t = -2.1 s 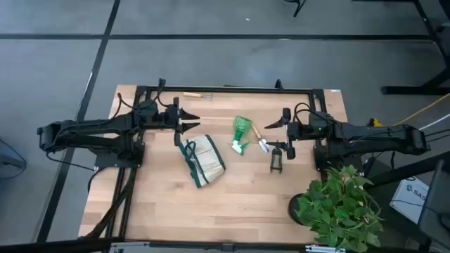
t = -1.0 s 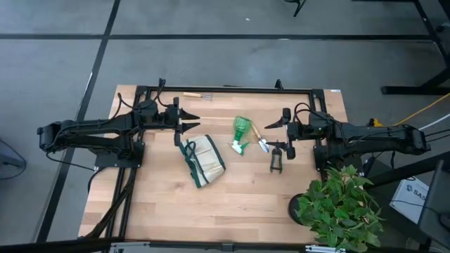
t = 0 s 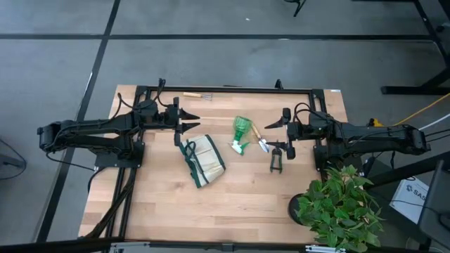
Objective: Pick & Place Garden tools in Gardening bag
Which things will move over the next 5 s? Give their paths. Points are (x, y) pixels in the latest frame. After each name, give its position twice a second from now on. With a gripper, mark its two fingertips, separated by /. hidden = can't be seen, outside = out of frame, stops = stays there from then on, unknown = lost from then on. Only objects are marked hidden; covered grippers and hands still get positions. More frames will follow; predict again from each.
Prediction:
robot's right gripper: (266, 143)/(265, 128) (266, 143)/(265, 128) (266, 143)/(265, 128) (266, 143)/(265, 128) (266, 138)/(265, 125) (265, 133)/(263, 120) (237, 141)/(237, 129) (224, 153)/(226, 145) (216, 160)/(219, 152) (219, 156)/(220, 152) (220, 158)/(220, 158)

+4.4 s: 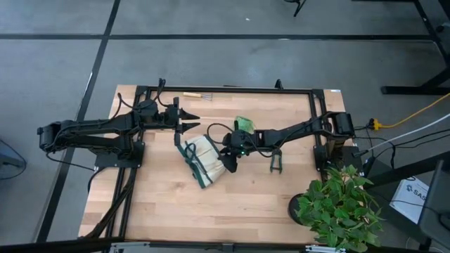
cream and green canvas bag: (202, 161) (202, 157) (201, 152) (208, 141) (209, 130) (209, 128) (210, 122) (209, 122) (211, 126) (211, 137) (206, 143)
robot's left gripper: (200, 118)/(200, 123) (200, 118)/(200, 123) (200, 120)/(200, 125) (188, 149)/(186, 152) (177, 138)/(175, 143) (185, 125)/(185, 133) (190, 119)/(189, 132) (189, 112)/(192, 120) (191, 121)/(191, 122) (188, 124)/(188, 124) (184, 126)/(184, 126)
robot's right gripper: (219, 158)/(220, 152) (220, 157)/(220, 157) (213, 152)/(213, 152) (223, 135)/(223, 135) (227, 123)/(227, 123) (227, 120)/(227, 120) (227, 116)/(227, 116) (227, 116)/(227, 116) (227, 118)/(227, 118) (229, 131)/(229, 128) (227, 137)/(226, 130)

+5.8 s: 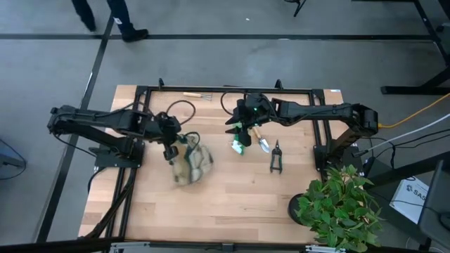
cream and green canvas bag: (191, 161) (197, 156) (199, 150) (202, 146) (204, 144) (205, 143) (205, 143) (205, 143) (204, 141) (200, 136) (186, 131)
robot's left gripper: (180, 138)/(180, 138) (187, 137)/(187, 137) (191, 129)/(191, 129) (192, 125)/(193, 129) (191, 122)/(193, 128) (190, 116)/(192, 123) (194, 138)/(193, 145) (200, 147)/(198, 155) (194, 143)/(193, 144) (187, 135)/(187, 135) (182, 128)/(182, 128)
robot's right gripper: (226, 132)/(226, 125) (223, 136)/(223, 128) (223, 136)/(222, 128) (223, 136)/(222, 128) (223, 136)/(222, 129) (229, 140)/(228, 133) (235, 145)/(235, 138) stops

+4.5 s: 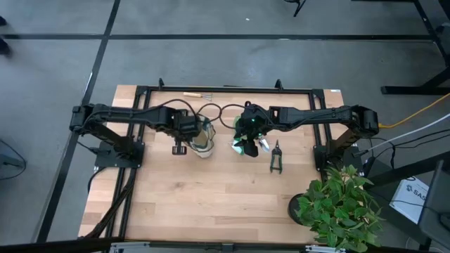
cream and green canvas bag: (200, 136) (186, 131) (183, 143) (182, 139) stops
robot's left gripper: (187, 135)/(187, 135) (182, 128)/(182, 128) (185, 134)/(185, 134) (187, 136)/(187, 138) (189, 135)/(189, 141) (184, 120)/(185, 127) (174, 114)/(176, 121) (172, 114)/(174, 121) (169, 105)/(173, 112) (179, 100)/(182, 107) (183, 100)/(186, 106)
robot's right gripper: (235, 146)/(235, 138) (237, 147)/(237, 140) (237, 147)/(237, 139) (237, 147)/(237, 139) (236, 146)/(236, 139) (236, 146)/(236, 139) (239, 138)/(237, 131) (243, 130)/(241, 122) (252, 125)/(252, 117) (253, 126)/(252, 118) (254, 113)/(256, 105)

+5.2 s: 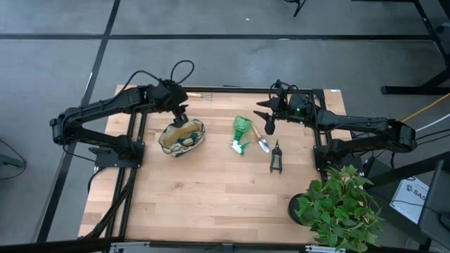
robot's left gripper: (185, 99)/(187, 105) (193, 97)/(195, 103) (194, 94)/(196, 100) (198, 97)/(200, 102) (196, 119)/(197, 124) (196, 121)/(196, 126) (199, 102)/(201, 108) (200, 100)/(202, 106) (201, 102)/(203, 107) (201, 108)/(203, 112) (203, 109)/(205, 114)

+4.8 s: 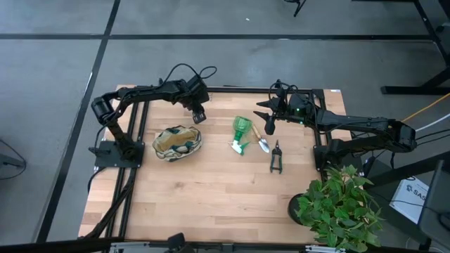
robot's left gripper: (202, 108)/(204, 112) (204, 111)/(206, 116) (204, 110)/(205, 115) (202, 111)/(204, 115) (201, 112)/(203, 116) (202, 113)/(204, 118) (204, 119)/(205, 124) (205, 123)/(206, 127) (206, 124)/(206, 126) (208, 125)/(208, 125) (211, 123)/(211, 123)

